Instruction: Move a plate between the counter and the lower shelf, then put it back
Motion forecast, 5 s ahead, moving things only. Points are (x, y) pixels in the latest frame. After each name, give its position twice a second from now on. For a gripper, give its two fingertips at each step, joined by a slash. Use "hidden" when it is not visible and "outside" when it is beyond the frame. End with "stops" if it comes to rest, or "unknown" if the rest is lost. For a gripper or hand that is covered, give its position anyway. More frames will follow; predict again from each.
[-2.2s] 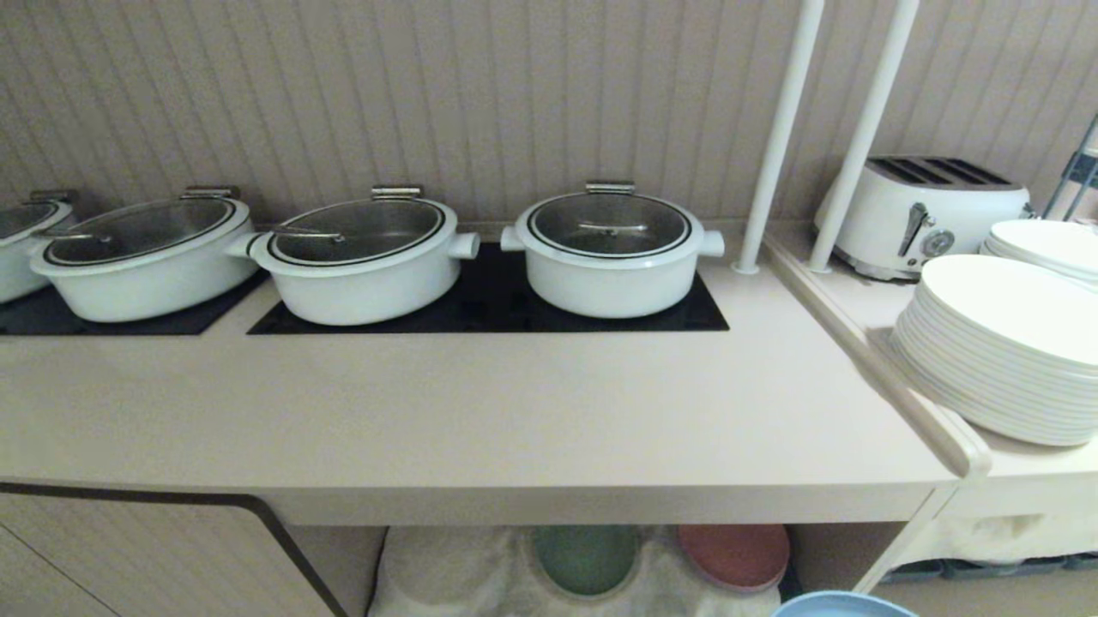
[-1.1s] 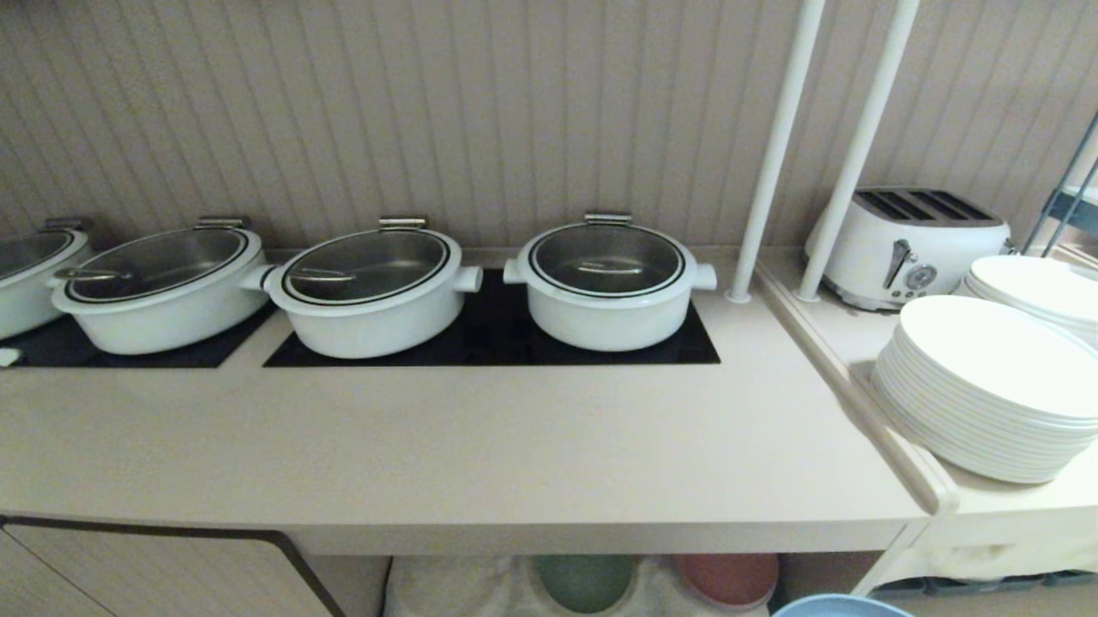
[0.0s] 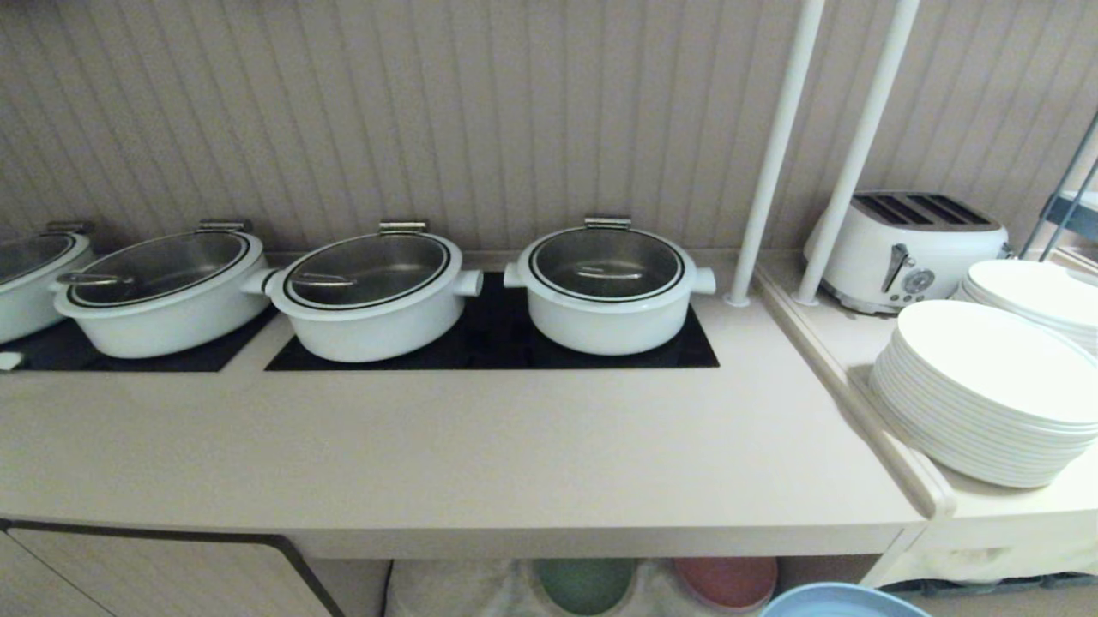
blue plate: (844, 610) (842, 608) (813, 590) (765, 546) (692, 511) (641, 482) (610, 451) (605, 449) (612, 451) stops
robot's right gripper: outside outside (937, 609)/(941, 609) (857, 518)/(861, 518) (766, 475)/(770, 475) (701, 454)/(704, 455) (674, 431)/(678, 432) (674, 434)/(678, 434) (679, 440)/(682, 441) (678, 437)/(682, 438) (663, 431)/(696, 438)

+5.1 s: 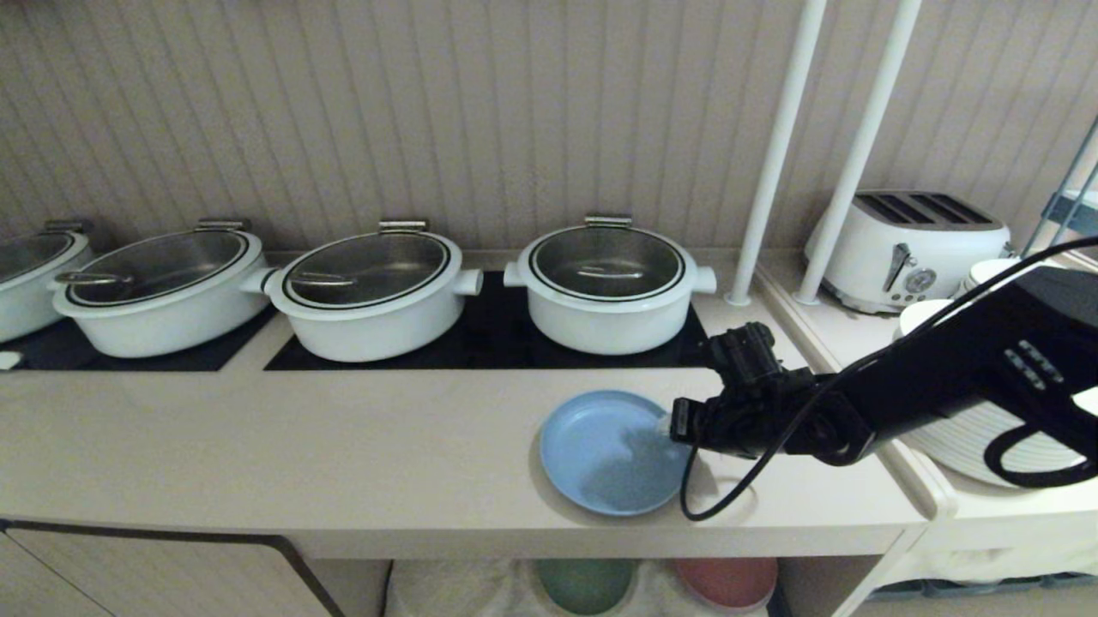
robot's right gripper: (659, 429)/(700, 438) (657, 420)/(714, 433) (671, 432)/(727, 444) (732, 450)/(734, 451) (790, 457)/(793, 457) (906, 470)/(910, 470) (998, 498)/(1002, 499) (1050, 536)/(1054, 536) outside outside outside

